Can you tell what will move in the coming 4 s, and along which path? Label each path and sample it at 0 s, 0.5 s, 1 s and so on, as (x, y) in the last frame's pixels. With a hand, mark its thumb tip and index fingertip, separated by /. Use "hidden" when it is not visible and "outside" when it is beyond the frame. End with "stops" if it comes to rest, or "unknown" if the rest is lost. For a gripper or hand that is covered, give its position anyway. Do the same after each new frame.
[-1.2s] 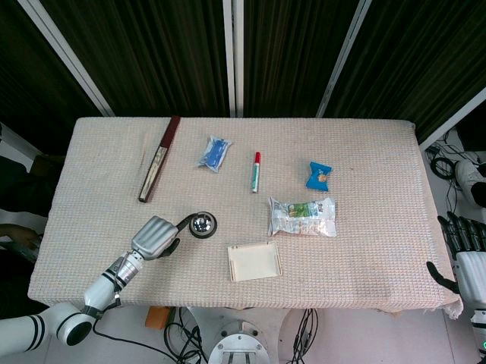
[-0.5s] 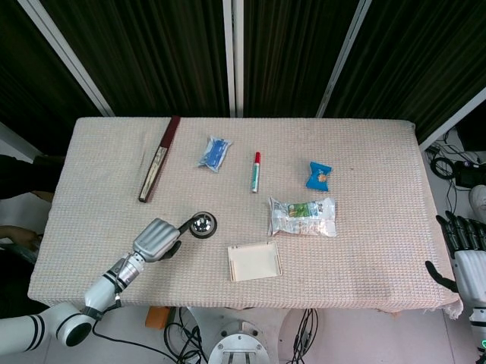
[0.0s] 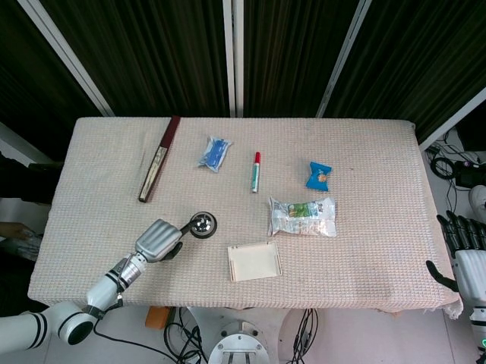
left robot hand: (181, 243)/(200, 219) (181, 243)/(201, 219) (182, 243)/(201, 220) (182, 244)/(201, 220) (182, 244)/(201, 220) (181, 245)/(200, 221) (179, 241)/(198, 217) (154, 239)/(164, 206) (94, 274)/(74, 221)
right robot hand: (428, 262)/(438, 215) (426, 262)/(437, 216) (427, 262)/(437, 215) (428, 262)/(437, 216) (428, 261)/(439, 216) (429, 261)/(440, 215) (429, 261)/(439, 215) (432, 263)/(443, 217) (440, 268)/(453, 223)

